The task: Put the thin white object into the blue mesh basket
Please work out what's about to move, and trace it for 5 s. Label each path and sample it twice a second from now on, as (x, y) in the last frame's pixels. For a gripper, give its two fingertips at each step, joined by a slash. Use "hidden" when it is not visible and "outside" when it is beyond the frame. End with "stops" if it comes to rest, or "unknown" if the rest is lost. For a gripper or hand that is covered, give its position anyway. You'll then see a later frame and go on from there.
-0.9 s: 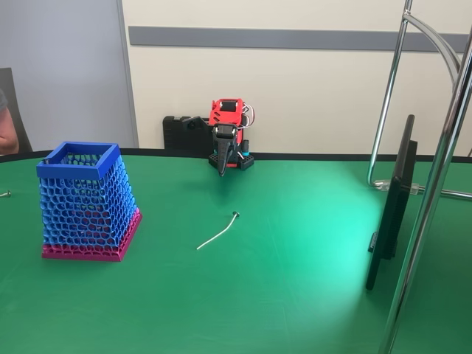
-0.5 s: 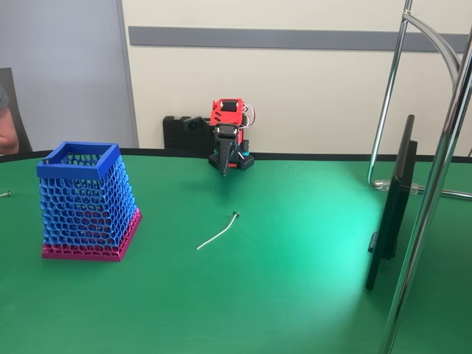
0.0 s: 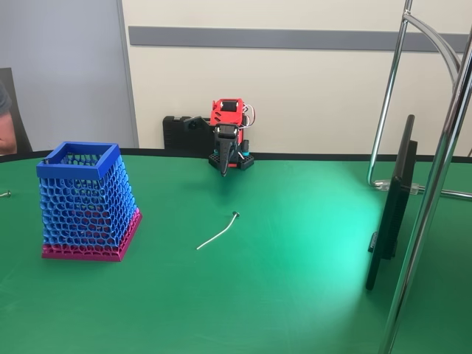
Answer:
gripper: (223, 177)/(223, 177) (223, 179)/(223, 179) (222, 180)/(222, 180) (218, 176)/(218, 176) (210, 181)/(210, 181) (208, 189)/(208, 189) (220, 202)/(227, 205) (224, 211)/(233, 214) (230, 213)/(241, 217) (227, 217)/(237, 221) (228, 217)/(238, 221)

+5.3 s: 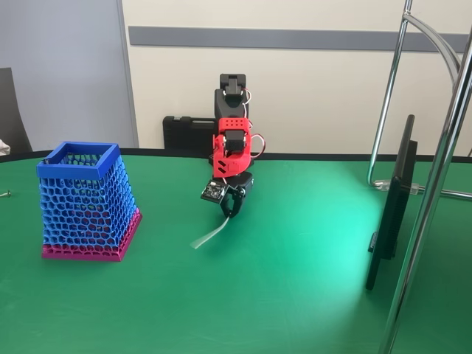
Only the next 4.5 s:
thin white wick with metal tab: (213, 232) (205, 215) (174, 167) (127, 130) (107, 135) (87, 140) hidden hidden hidden hidden
gripper: (228, 217)/(230, 218) (232, 216)/(233, 216) (218, 178)/(219, 178) (131, 110)/(131, 109) (93, 135)/(92, 134) (83, 112)/(76, 101) (110, 104)/(106, 96) (181, 139)/(181, 139) (213, 170)/(213, 170) (221, 174)/(221, 174)

